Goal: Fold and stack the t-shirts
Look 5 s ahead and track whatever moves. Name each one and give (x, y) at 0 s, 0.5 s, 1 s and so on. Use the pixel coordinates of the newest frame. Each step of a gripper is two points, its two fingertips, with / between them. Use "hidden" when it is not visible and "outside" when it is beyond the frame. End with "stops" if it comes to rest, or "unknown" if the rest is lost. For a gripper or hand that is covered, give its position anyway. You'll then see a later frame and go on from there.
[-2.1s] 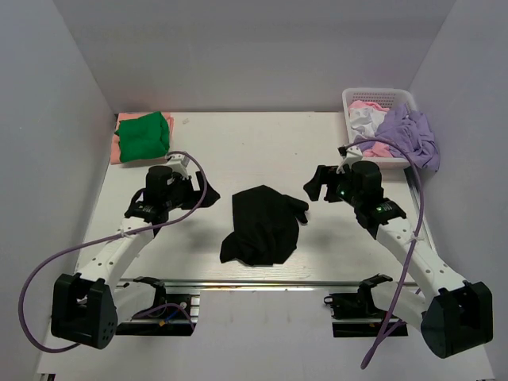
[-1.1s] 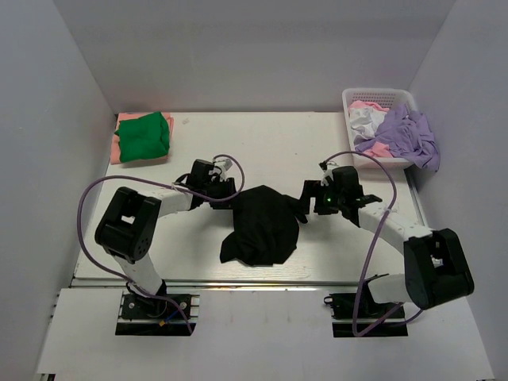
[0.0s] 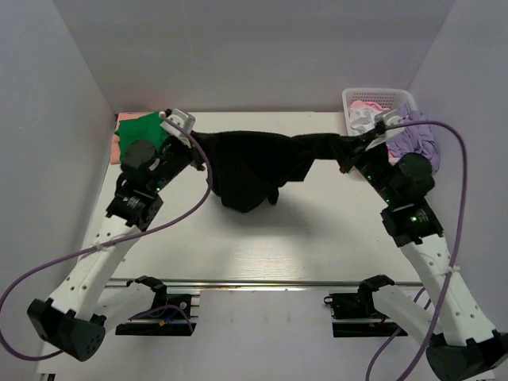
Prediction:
black t-shirt: (257, 163) (254, 151) (253, 187) (247, 217) (247, 215) (248, 207) (245, 189) (240, 174) stops
robot's left gripper: (219, 135)/(219, 135) (170, 103)/(170, 103) (185, 94)/(185, 94) (200, 158)/(224, 163) (203, 177)/(227, 177) (206, 216)/(228, 214) (207, 161)/(228, 161) (196, 164)/(219, 164) (187, 196)/(211, 194) (191, 199)/(211, 197) (198, 199)/(208, 198)
robot's right gripper: (329, 135)/(329, 135) (376, 101)/(376, 101) (365, 91)/(365, 91) (309, 163)/(330, 161) (304, 158)/(327, 157) (298, 173)/(319, 172) (307, 175)/(329, 175) (306, 173)/(328, 174) (305, 178)/(327, 178) stops

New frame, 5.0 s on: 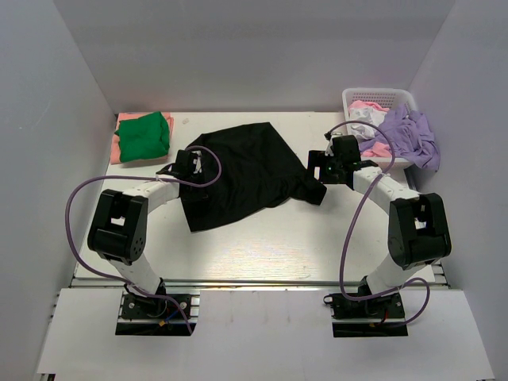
robot's left gripper: (199, 199)/(208, 198) (201, 199)/(201, 199) (192, 198)/(207, 194) (193, 202)/(205, 200) (201, 200)/(201, 200) (197, 180)/(197, 180) (185, 195)/(209, 191) (192, 201)/(215, 200) (199, 198)/(219, 197) (197, 199)/(216, 198) (190, 200)/(210, 200)
robot's right gripper: (306, 178)/(328, 179) (306, 178)/(328, 179) (306, 183)/(328, 184) (307, 184)/(329, 185) (307, 185)/(329, 185) (307, 185)/(329, 186) (308, 186)/(330, 187) stops

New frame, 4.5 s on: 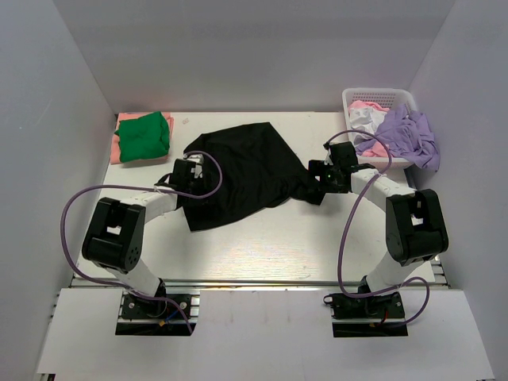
robot's left gripper: (194, 200)/(214, 199) (191, 200)/(211, 199) (200, 198)/(215, 198) (198, 197)/(216, 198) (202, 198)/(220, 198) (188, 197)/(211, 197) (189, 195)/(210, 195) (193, 197)/(206, 197) (197, 197)/(197, 197) (196, 177)/(196, 177) (194, 170)/(194, 170)

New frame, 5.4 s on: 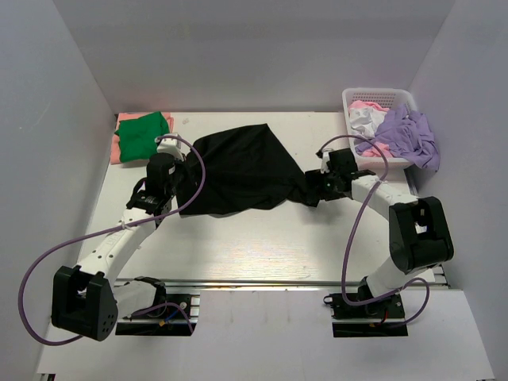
black t-shirt: (240, 172) (240, 172) (240, 172) (240, 171) (240, 151) (255, 140) (253, 157) (253, 172) (263, 188) (258, 208) (257, 225)
robot's left gripper: (192, 170)/(192, 170) (192, 172)/(192, 172) (192, 172)/(192, 172) (191, 172)/(191, 172) (161, 121)/(161, 121) (128, 92)/(128, 92) (65, 81)/(65, 81) (70, 87)/(70, 87) (44, 112)/(44, 112) (122, 93)/(122, 93) (185, 137)/(185, 137)
robot's right gripper: (307, 199)/(328, 195) (305, 195)/(327, 186) (309, 185)/(318, 182) (308, 174)/(308, 174) (331, 124)/(331, 124) (392, 68)/(392, 68) (447, 62)/(447, 62) (466, 105)/(466, 105) (490, 131)/(490, 131) (394, 83)/(394, 83) (316, 127)/(316, 127)

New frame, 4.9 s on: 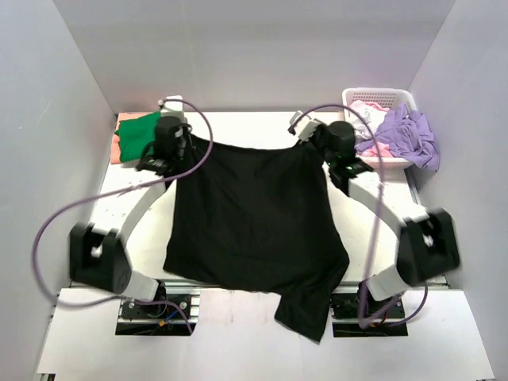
black t-shirt: (257, 227) (256, 212) (256, 209) (258, 216) stops
robot's left gripper: (184, 135)/(184, 135) (188, 137)/(188, 137) (187, 141)/(187, 141) (184, 148)/(184, 148) (182, 158)/(182, 158) (164, 169)/(187, 164) (181, 141)/(204, 138) (193, 165)/(214, 161) (191, 166)/(212, 162) (188, 168)/(210, 164) (188, 169)/(209, 165)
robot's right gripper: (317, 125)/(317, 125) (309, 128)/(309, 128) (315, 139)/(315, 139) (312, 155)/(312, 155) (303, 191)/(303, 191) (290, 207)/(308, 192) (308, 179)/(329, 177) (310, 184)/(325, 185) (313, 189)/(314, 189) (317, 185)/(317, 185) (316, 212)/(319, 213)

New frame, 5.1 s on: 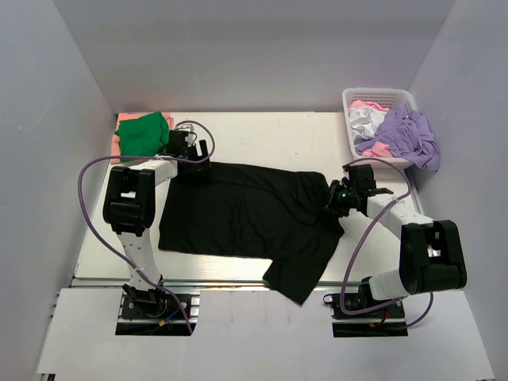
black t-shirt: (257, 220) (257, 220) (257, 220) (256, 219) (252, 214) (250, 209) stops
robot's left gripper: (188, 169)/(209, 165) (187, 170)/(209, 166) (187, 170)/(208, 166) (182, 171)/(204, 167) (183, 166)/(204, 161) (182, 162)/(203, 157) (162, 192)/(184, 179) (148, 248)/(167, 229) (152, 239)/(159, 229) (158, 229)/(158, 229) (160, 225)/(160, 225)
robot's right gripper: (317, 209)/(321, 211) (318, 182)/(326, 184) (314, 178)/(314, 178) (330, 177)/(330, 177) (321, 173)/(321, 173) (312, 158)/(331, 162) (298, 193)/(320, 190) (274, 258)/(289, 240) (272, 276)/(285, 255) (275, 279)/(287, 263) (283, 262)/(283, 262)

